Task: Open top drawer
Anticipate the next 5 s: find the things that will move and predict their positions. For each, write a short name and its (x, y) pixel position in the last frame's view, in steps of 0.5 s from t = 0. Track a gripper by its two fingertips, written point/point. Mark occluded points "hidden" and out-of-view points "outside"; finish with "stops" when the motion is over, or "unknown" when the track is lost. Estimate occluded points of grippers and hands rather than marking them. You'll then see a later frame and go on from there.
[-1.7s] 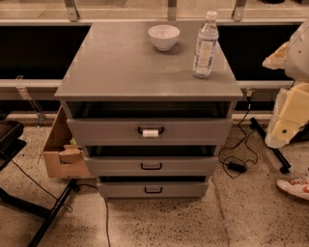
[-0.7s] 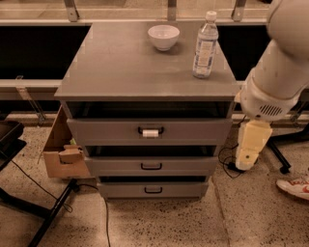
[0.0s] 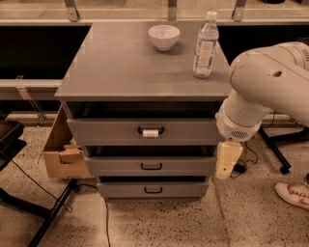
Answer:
gray drawer with white-taped handle: (150, 124) (150, 124) (150, 124) (150, 124) (150, 124) (150, 124) (150, 126) (150, 130) stops
robot gripper with yellow fingers: (222, 177)/(217, 116) (216, 171)/(212, 115) (210, 165)/(207, 114) (204, 159)/(202, 112) (201, 156)/(200, 112) (200, 156)/(200, 114) (202, 148)/(201, 123) (204, 142)/(203, 133) (204, 145)/(204, 136) (202, 153)/(202, 127) (203, 161)/(202, 124)

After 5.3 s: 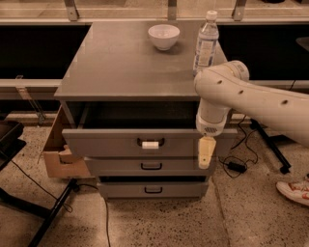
gray drawer with white-taped handle: (150, 129) (151, 132) (150, 136) (150, 139) (150, 139) (150, 138) (150, 138) (150, 143) (150, 149) (150, 153) (149, 154)
robot gripper with yellow fingers: (203, 167)/(202, 123) (207, 168)/(206, 139) (209, 154)/(208, 146) (209, 160)/(208, 149) (207, 163)/(207, 148) (209, 181)/(207, 137) (211, 190)/(209, 147) (214, 191)/(212, 160) (217, 192)/(215, 174) (219, 194)/(218, 183) (221, 197)/(219, 187)

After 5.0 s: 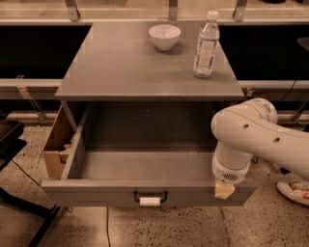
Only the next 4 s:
gray drawer with white-taped handle: (149, 154) (150, 157) (149, 160) (149, 162) (149, 165) (148, 168) (149, 173) stops
robot gripper with yellow fingers: (221, 197)/(219, 187) (224, 203)/(223, 193) (227, 208)/(225, 198) (229, 213)/(227, 203) (232, 218)/(230, 207) (234, 224)/(232, 214) (238, 236)/(236, 226) stops

